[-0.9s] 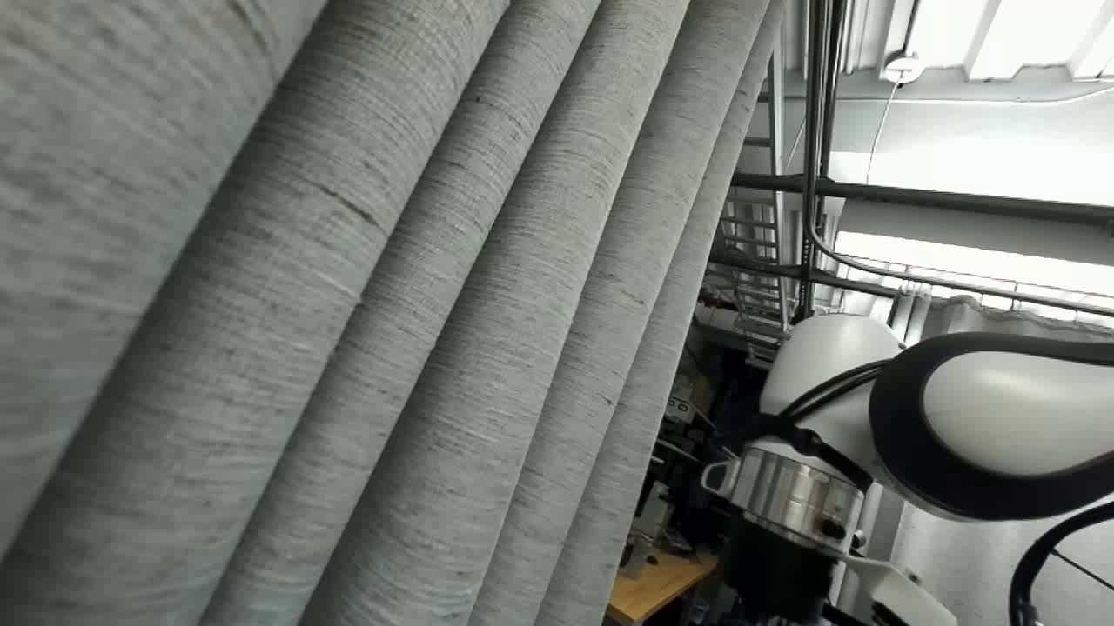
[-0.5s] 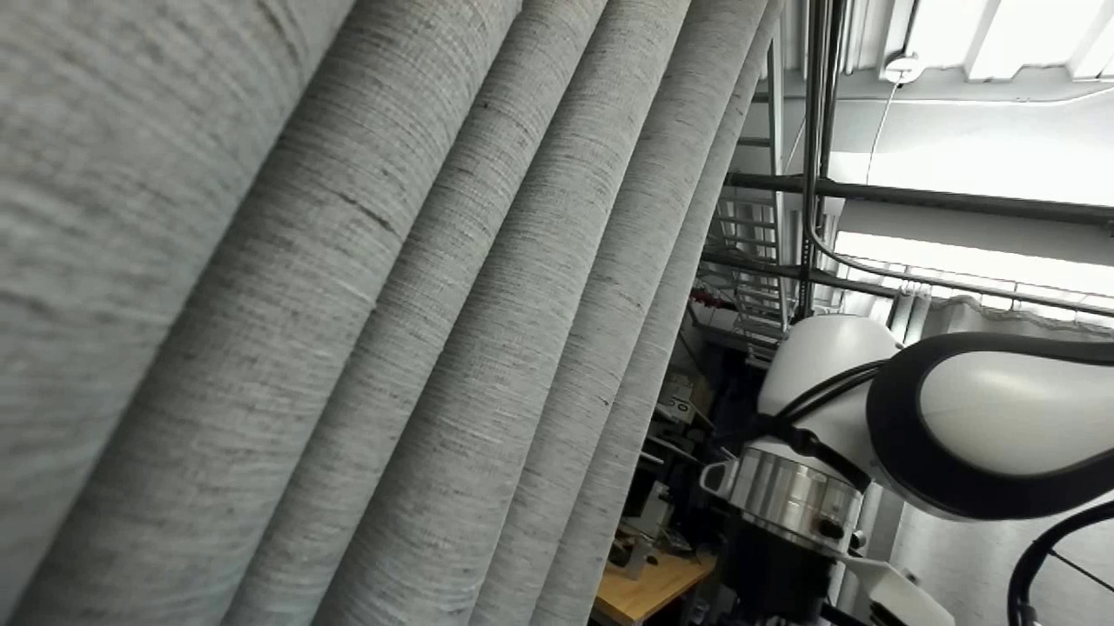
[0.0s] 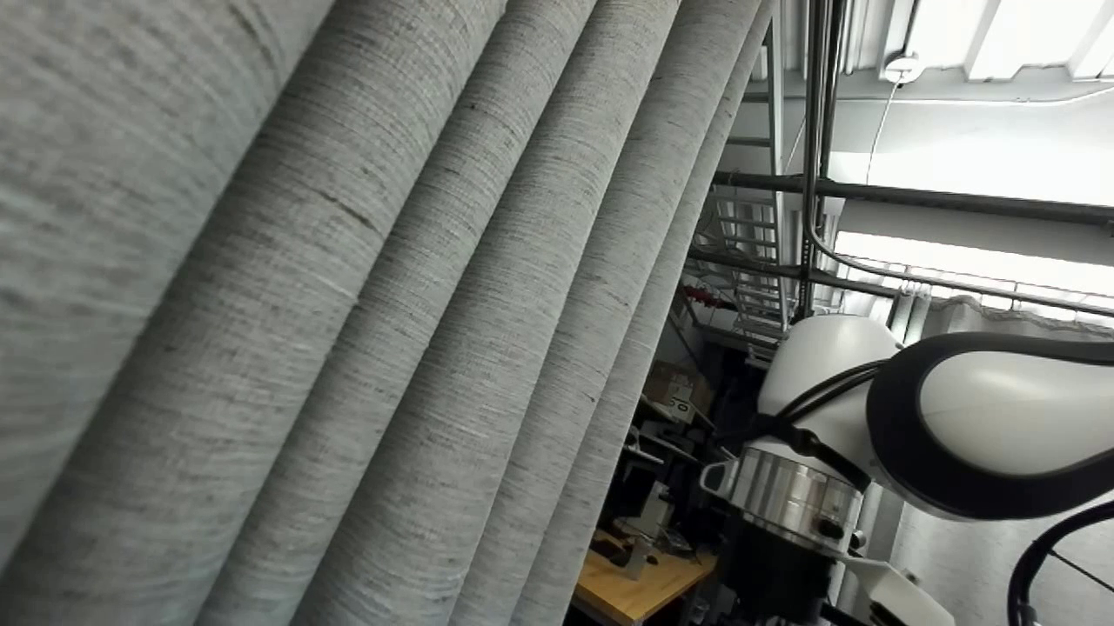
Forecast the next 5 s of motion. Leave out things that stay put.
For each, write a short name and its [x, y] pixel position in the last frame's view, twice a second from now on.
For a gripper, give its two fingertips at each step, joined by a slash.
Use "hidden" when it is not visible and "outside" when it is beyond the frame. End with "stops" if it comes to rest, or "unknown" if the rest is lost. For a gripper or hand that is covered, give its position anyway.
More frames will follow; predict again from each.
gripper: outside outside outside outside outside [776, 621]/outside [719, 539]/[696, 542] [673, 458]/[650, 460] [661, 444]/[637, 446] [660, 418]/[636, 418] [642, 363]/[624, 354]

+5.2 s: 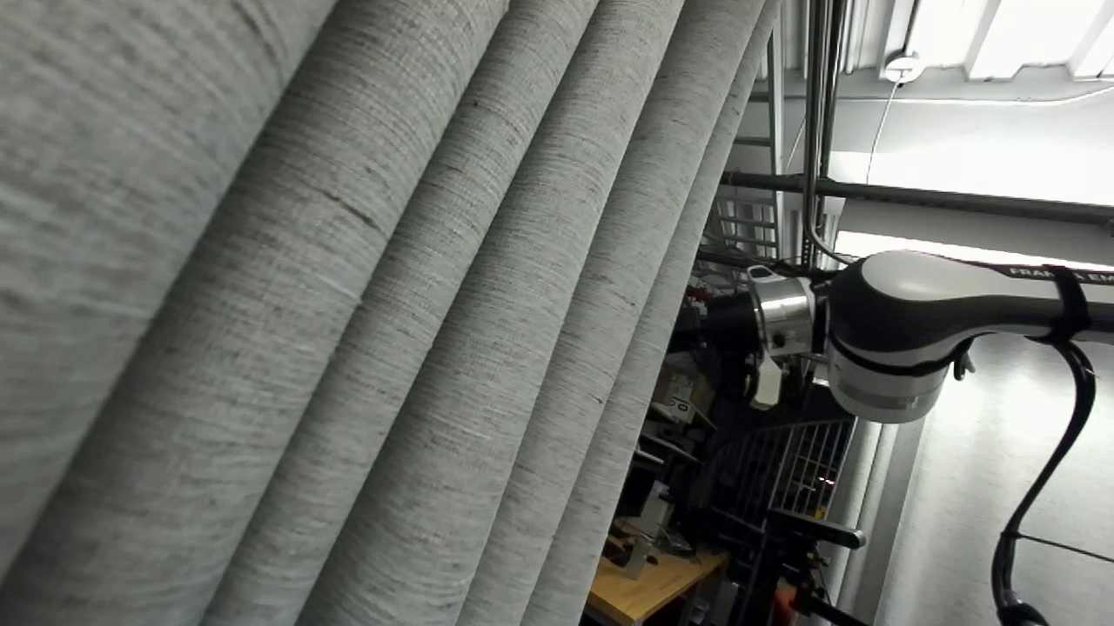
gray fabric curtain: [343, 297] [343, 297] [336, 296] [327, 294] [318, 292] [311, 292] [303, 292] [348, 296] [414, 298] [221, 279] [181, 275]
gripper: [626, 349]/[612, 338] [596, 326]/[588, 317] [586, 321]/[583, 319] [563, 306]/[563, 305] [490, 237]/[490, 237] [428, 130]/[427, 130] outside outside outside outside outside

